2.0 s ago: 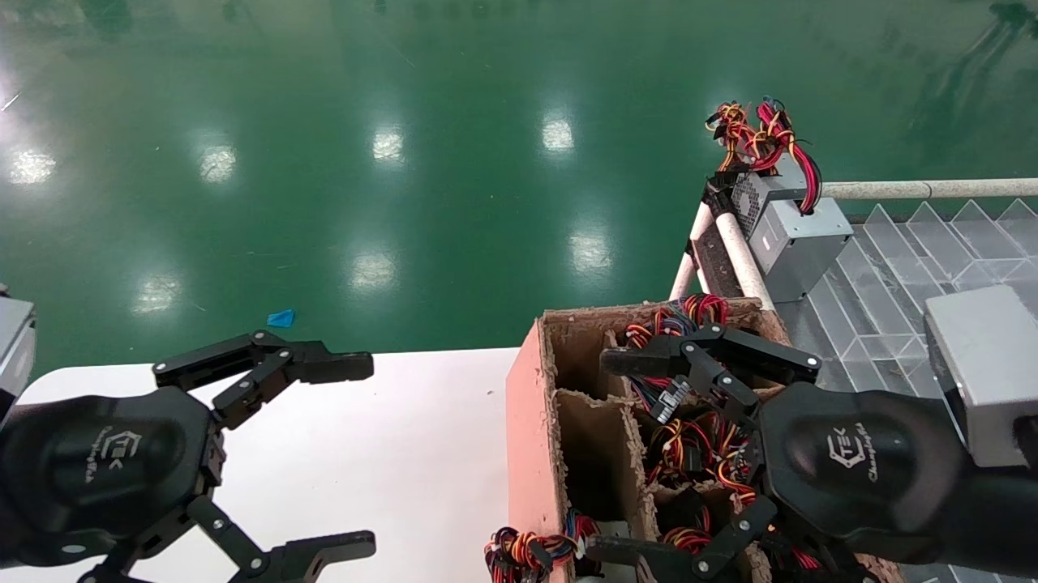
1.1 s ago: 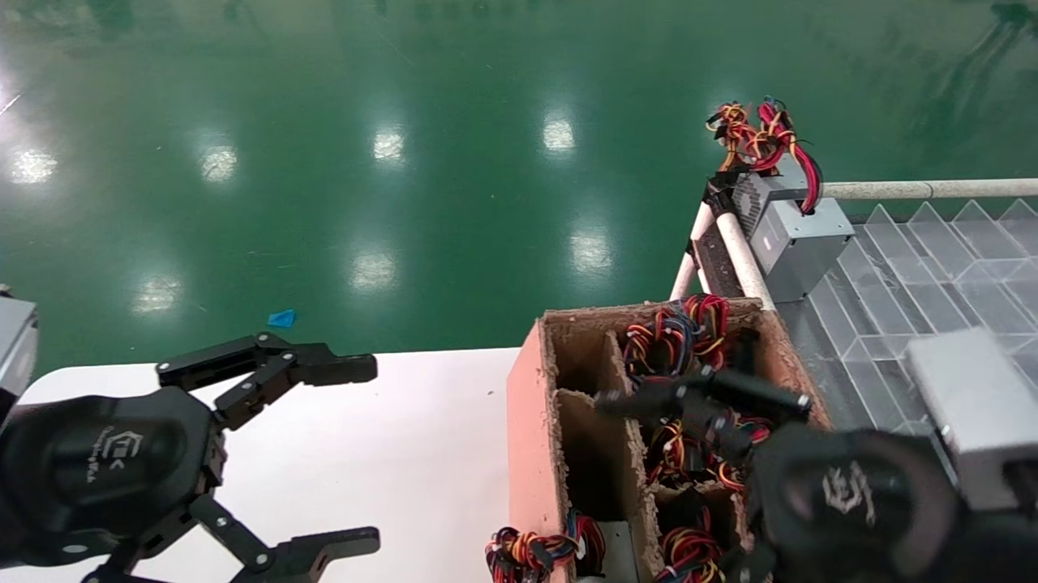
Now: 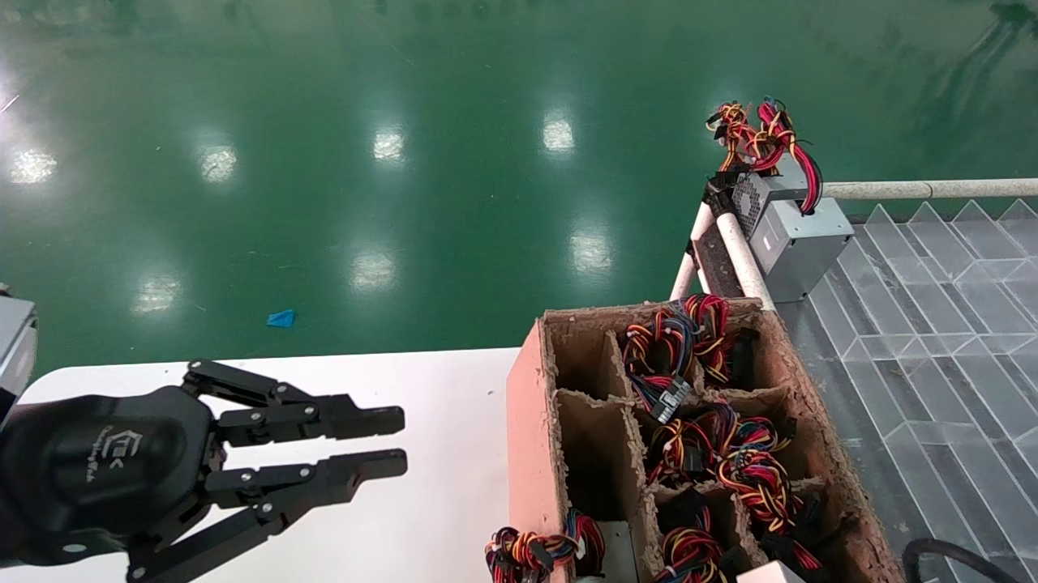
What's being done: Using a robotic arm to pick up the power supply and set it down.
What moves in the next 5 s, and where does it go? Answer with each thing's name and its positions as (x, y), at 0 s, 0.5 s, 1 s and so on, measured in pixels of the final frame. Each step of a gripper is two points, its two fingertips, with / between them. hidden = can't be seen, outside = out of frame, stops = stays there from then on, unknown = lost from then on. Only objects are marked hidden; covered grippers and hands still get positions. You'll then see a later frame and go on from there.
grey power supply with cables: hidden hidden hidden hidden (665, 486) (798, 211) (856, 236) (957, 304) (891, 296) (857, 277) (845, 271)
robot's left gripper: (401, 473)/(400, 422) (403, 453)/(402, 440) stops
robot's right gripper: outside outside outside outside (807, 274)/(803, 255) outside outside outside outside (995, 111)/(1003, 110) (948, 118)/(955, 118)

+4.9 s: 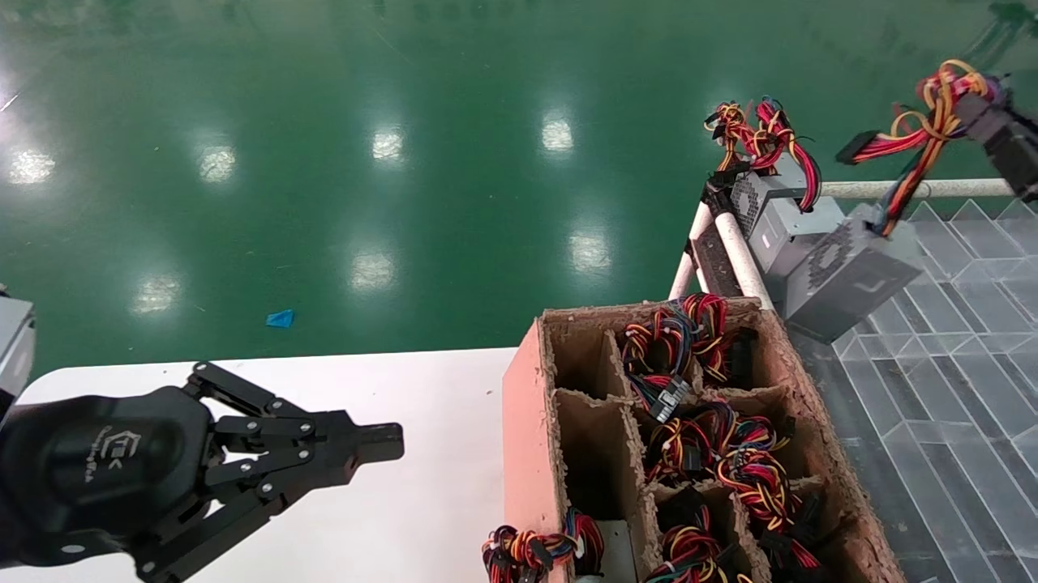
grey power supply with cables: (853, 272) (813, 269) (808, 275) stops
robot's left gripper: (403, 451)/(403, 442) (403, 451)/(403, 442) (403, 451)/(403, 442) (403, 451)/(403, 442) (403, 451)/(403, 442) (403, 451)/(403, 442) (403, 454)/(402, 439) (400, 477)/(399, 419) (387, 517)/(386, 389) (372, 541)/(373, 374) (370, 545)/(371, 372)
robot's right gripper: (967, 115)/(974, 115) (858, 128)/(864, 127) (822, 158)/(828, 156) (811, 159)/(819, 157) (815, 140)/(838, 130) (787, 150)/(828, 123) (739, 196)/(780, 147) (687, 284)/(716, 209) (636, 443)/(650, 323) (616, 562)/(620, 407) (619, 542)/(624, 393)

